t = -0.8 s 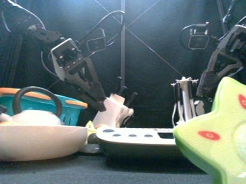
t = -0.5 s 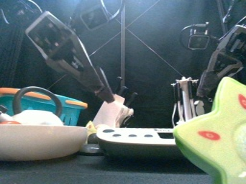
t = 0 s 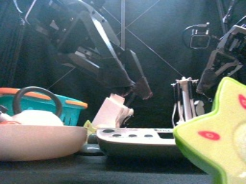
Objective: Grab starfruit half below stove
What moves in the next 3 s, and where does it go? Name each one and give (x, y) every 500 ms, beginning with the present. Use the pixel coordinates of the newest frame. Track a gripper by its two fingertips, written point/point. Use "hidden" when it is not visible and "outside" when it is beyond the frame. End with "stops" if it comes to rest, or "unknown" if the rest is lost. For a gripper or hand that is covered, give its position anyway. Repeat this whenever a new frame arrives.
green toy starfruit half: (222, 135) (222, 135) (222, 135) (222, 135) (227, 136) (231, 136) (236, 136)
left gripper: (125, 95)/(148, 98) (108, 116)/(152, 100) (73, 117)/(163, 100) (103, 130)/(207, 96) (141, 145)/(220, 102) (179, 159)/(233, 107) (217, 174)/(245, 113)

